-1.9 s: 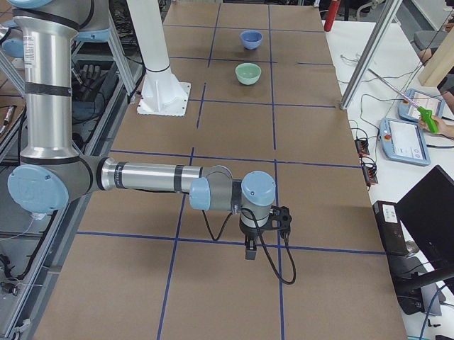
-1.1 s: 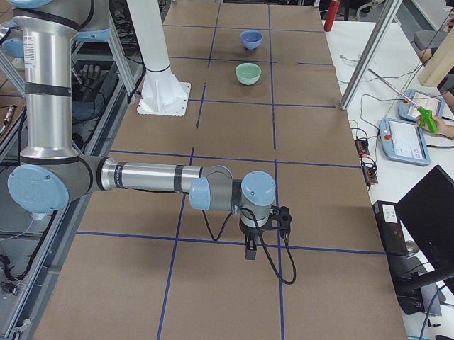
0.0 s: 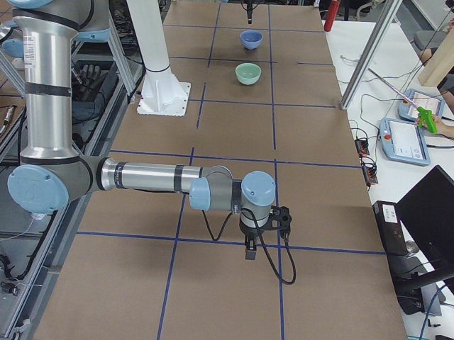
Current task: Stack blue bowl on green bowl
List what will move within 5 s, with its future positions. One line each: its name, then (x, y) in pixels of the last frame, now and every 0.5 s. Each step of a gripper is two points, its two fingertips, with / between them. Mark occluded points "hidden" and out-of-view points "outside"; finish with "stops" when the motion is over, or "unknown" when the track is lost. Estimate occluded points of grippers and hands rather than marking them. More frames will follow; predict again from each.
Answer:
blue bowl: (251, 40) (251, 40) (251, 40) (251, 38) (253, 26) (256, 13) (254, 19) (250, 37) (248, 51) (247, 65) (248, 69)
right gripper: (250, 24)/(250, 21) (250, 28)/(250, 25) (250, 32)/(250, 29) (250, 33)/(250, 31) (253, 21)/(253, 19) (256, 7)/(256, 6) (254, 14)/(254, 12) (249, 32)/(249, 30) (247, 45)/(247, 43) (246, 58)/(246, 56) (247, 58)/(247, 55)

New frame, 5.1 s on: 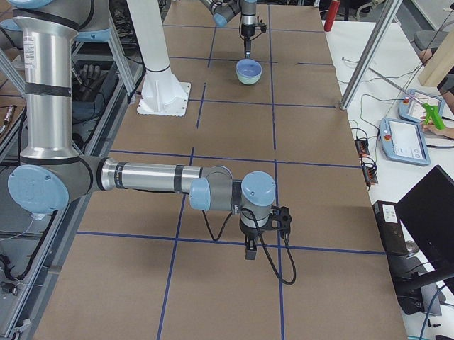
right gripper: (248, 58)/(248, 54) (258, 42)/(258, 38) (267, 16)/(267, 13) outside outside outside outside outside outside outside outside

